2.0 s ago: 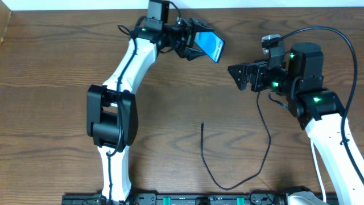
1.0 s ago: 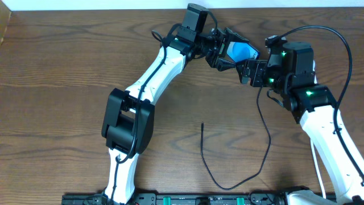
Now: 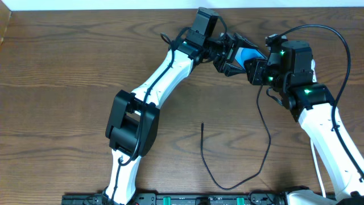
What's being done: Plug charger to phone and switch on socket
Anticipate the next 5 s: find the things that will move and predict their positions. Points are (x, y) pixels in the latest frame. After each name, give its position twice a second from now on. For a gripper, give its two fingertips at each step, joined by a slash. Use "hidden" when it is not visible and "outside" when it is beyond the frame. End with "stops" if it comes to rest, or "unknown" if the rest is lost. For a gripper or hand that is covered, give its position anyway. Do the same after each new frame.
blue-screen smartphone: (249, 58) (249, 59) (266, 50) (271, 35) (242, 23) (227, 25) (224, 26) (224, 26) (224, 26) (224, 26) (212, 24)
robot's left gripper: (248, 72)/(258, 53) (248, 72)/(258, 53) (246, 70)/(257, 46) (216, 27)/outside (212, 22)/outside (216, 24)/outside (216, 22)/outside (220, 22)/(226, 1) (221, 19)/(226, 5) (223, 14)/(224, 13) (222, 13)/(222, 12)
robot's right gripper: (245, 63)/(255, 63) (252, 63)/(252, 63) (258, 61)/(258, 61) (273, 37)/(273, 37) (247, 26)/(247, 26) (231, 30)/(231, 30) (228, 31)/(228, 31) (225, 32)/(225, 32) (225, 32)/(225, 32) (226, 30)/(226, 31) (232, 14)/(222, 43)

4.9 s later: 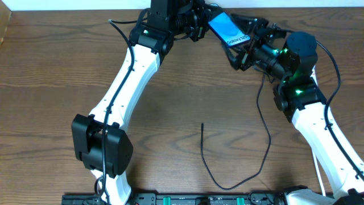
blue-screen smartphone: (225, 26) (161, 16) (135, 52) (133, 54) (132, 55) (132, 55) (132, 55) (132, 55) (132, 55) (132, 55) (134, 34)
black charging cable: (251, 125) (251, 125) (251, 125) (251, 125) (251, 125) (251, 125) (251, 125) (251, 125) (252, 125) (251, 121) (235, 98)
robot's left gripper: (223, 14)/(223, 13) (163, 2)/(163, 1) (138, 37)/(138, 36) (135, 39)/(136, 39) (135, 39)/(135, 39) (135, 39)/(135, 39) (135, 39)/(135, 39) (135, 39)/(135, 39) (135, 39)/(135, 39) (135, 39)/(135, 39) (139, 15)/(139, 15)
robot's right gripper: (230, 17)/(222, 43) (246, 21)/(243, 40) (218, 66)/(230, 76) (192, 114)/(216, 118) (193, 129)/(216, 133) (196, 132)/(211, 133) (200, 134)/(210, 135) (199, 132)/(210, 133) (203, 131)/(206, 131) (200, 123)/(200, 123) (180, 75)/(180, 75)

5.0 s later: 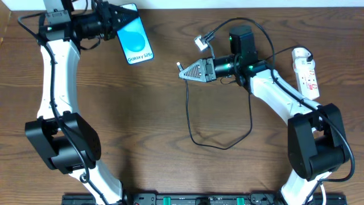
blue-screen smartphone: (134, 34) (140, 21) (146, 13) (155, 13) (159, 14) (162, 14) (162, 13) (165, 13) (167, 15) (170, 21) (150, 19)
black charging cable: (235, 98) (231, 94) (227, 87) (226, 85) (226, 84) (226, 84) (227, 84) (226, 83) (226, 84) (226, 86) (218, 84)
robot's left gripper: (139, 15)/(139, 15) outside outside outside outside outside outside outside outside outside outside
robot's right gripper: (180, 75)/(180, 75) (173, 73)/(173, 73) (171, 61)/(171, 61) (171, 58)/(171, 58) (171, 57)/(171, 57) (171, 57)/(171, 57) (174, 54)/(174, 54) (173, 56)/(173, 56) (174, 55)/(174, 55) (178, 47)/(176, 48) (180, 50)/(177, 49)

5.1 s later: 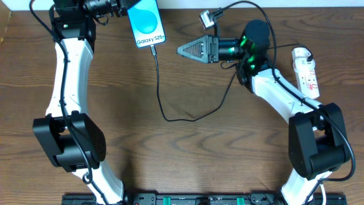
blue-screen smartphone: (144, 18) (143, 21) (154, 44) (173, 81) (184, 96) (188, 101) (191, 104) (193, 108) (195, 108) stops
black charging cable: (216, 83) (216, 84) (222, 95) (228, 111) (236, 121) (238, 125) (242, 127) (244, 127) stops
robot's left gripper: outside outside (163, 30)/(163, 29) (176, 74)/(176, 73) (190, 87)/(191, 87) (193, 90)/(194, 90) (195, 97)/(196, 97) (195, 99)/(201, 97) (190, 99)/(207, 94) (169, 100)/(187, 93) (127, 83)/(154, 81)
robot's right gripper: (180, 51)/(180, 52) (193, 74)/(207, 85) (204, 88)/(222, 98) (231, 70)/(258, 78) (239, 69)/(267, 77) (239, 72)/(268, 80) stops

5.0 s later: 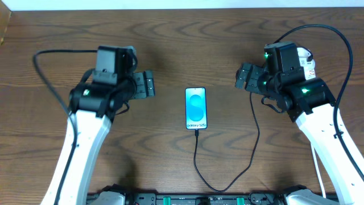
robot's right gripper: (238, 73)/(267, 81) (237, 75)/(265, 83) (248, 78)/(278, 84) (311, 60)/(347, 71) (321, 57)/(350, 66) (305, 67)/(328, 74) (302, 60)/(323, 66) (295, 64)/(315, 69) (292, 66)/(311, 71) (305, 67)/(329, 75) (338, 38)/outside

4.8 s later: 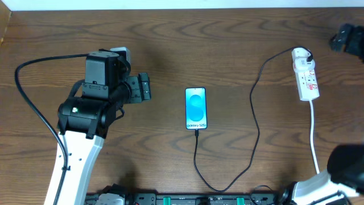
robot's left gripper: (121, 81)/(149, 80) (121, 81)/(149, 80) (121, 81)/(149, 80) (119, 82)/(148, 81) (119, 87)/(146, 89) (107, 97)/(135, 99) (99, 110)/(126, 108) (97, 118)/(123, 114) (98, 117)/(126, 116) stops

